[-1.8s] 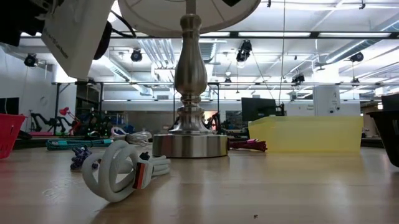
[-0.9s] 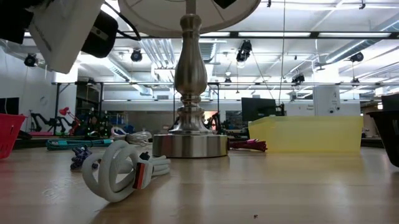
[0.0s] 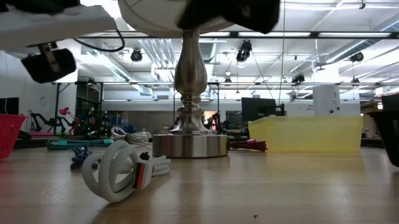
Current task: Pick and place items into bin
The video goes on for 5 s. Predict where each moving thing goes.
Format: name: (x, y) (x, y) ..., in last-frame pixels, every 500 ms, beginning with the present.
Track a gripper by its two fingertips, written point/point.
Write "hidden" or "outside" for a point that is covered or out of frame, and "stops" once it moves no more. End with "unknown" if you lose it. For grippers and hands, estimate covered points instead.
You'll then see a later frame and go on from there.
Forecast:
white cardboard box: (54, 26) (42, 48) (29, 69) (14, 81) (6, 83) hidden hidden hidden hidden hidden hidden
red plastic basket: (5, 134) (5, 134) (5, 134) (3, 129) (1, 124) stops
robot's left gripper: (66, 5)/(65, 2) (76, 36)/(76, 34) (40, 54)/(41, 53) outside outside outside outside outside outside outside outside
robot's right gripper: (169, 1)/(182, 26) (279, 81)/(275, 83) (297, 68)/(293, 68) (289, 44)/(287, 44) (289, 36)/(287, 36) (288, 35)/(286, 36) (287, 35)/(286, 36) (287, 35)/(285, 36) (280, 33)/(278, 34) stops

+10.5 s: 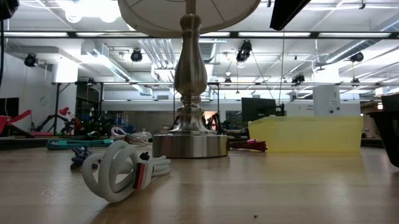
robot's left gripper: outside outside (19, 10)/outside outside outside outside outside outside outside outside outside
robot's right gripper: (274, 31)/(275, 32) (274, 31)/(275, 32) (264, 27)/(266, 28) (260, 24)/(262, 25) (260, 24)/(262, 25) (260, 24)/(262, 25) (259, 24)/(262, 25) (257, 20)/(260, 21) outside/(255, 0) outside outside

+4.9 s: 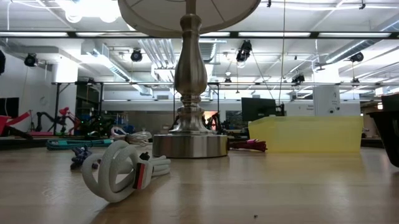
robot's left gripper: outside outside outside outside outside (94, 27)/(94, 27) (107, 33)/(107, 33) (127, 53)/(127, 53) (108, 99)/(114, 94) (87, 132)/(94, 130) (88, 129)/(95, 127)

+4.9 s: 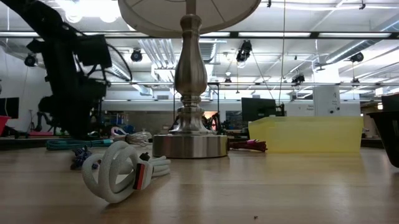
teal cable bundle: (79, 144) (79, 144) (79, 144) (110, 108) (154, 60) (173, 54) (184, 47) (188, 47) hidden hidden hidden
robot's left gripper: (80, 136)/(87, 134) (85, 129)/(91, 129) (69, 147)/(72, 149) (101, 118)/(101, 118) (147, 70)/(147, 69) (168, 65)/(169, 65) (181, 53)/(181, 53) (183, 51)/(183, 51) (184, 47)/(184, 47) (183, 51)/(183, 51) (182, 55)/(182, 55)
robot's right gripper: outside outside outside outside outside outside outside (297, 13)/(302, 21) (255, 21)/(257, 29) (223, 22)/(222, 30) (206, 22)/(204, 30)

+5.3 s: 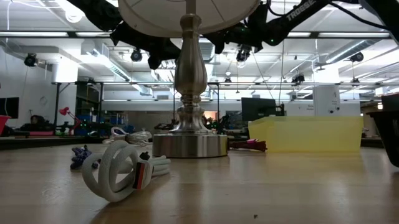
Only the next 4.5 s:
teal cable bundle: hidden hidden hidden hidden hidden (218, 43) (243, 44) (259, 53) (282, 72) (296, 84)
robot's left gripper: (182, 55)/(182, 55) (182, 53)/(182, 53) (182, 53)/(183, 53) (183, 51)/(183, 50) (183, 51)/(184, 49) (182, 51)/(183, 45) stops
robot's right gripper: (203, 23)/(200, 30) (195, 24)/(192, 31) (193, 21)/(190, 29) (191, 24)/(191, 27) (195, 26)/(195, 26) (217, 22)/(217, 22) (237, 28)/(237, 28) (253, 38)/(253, 39) (273, 60)/(273, 60) (284, 78)/(284, 79)

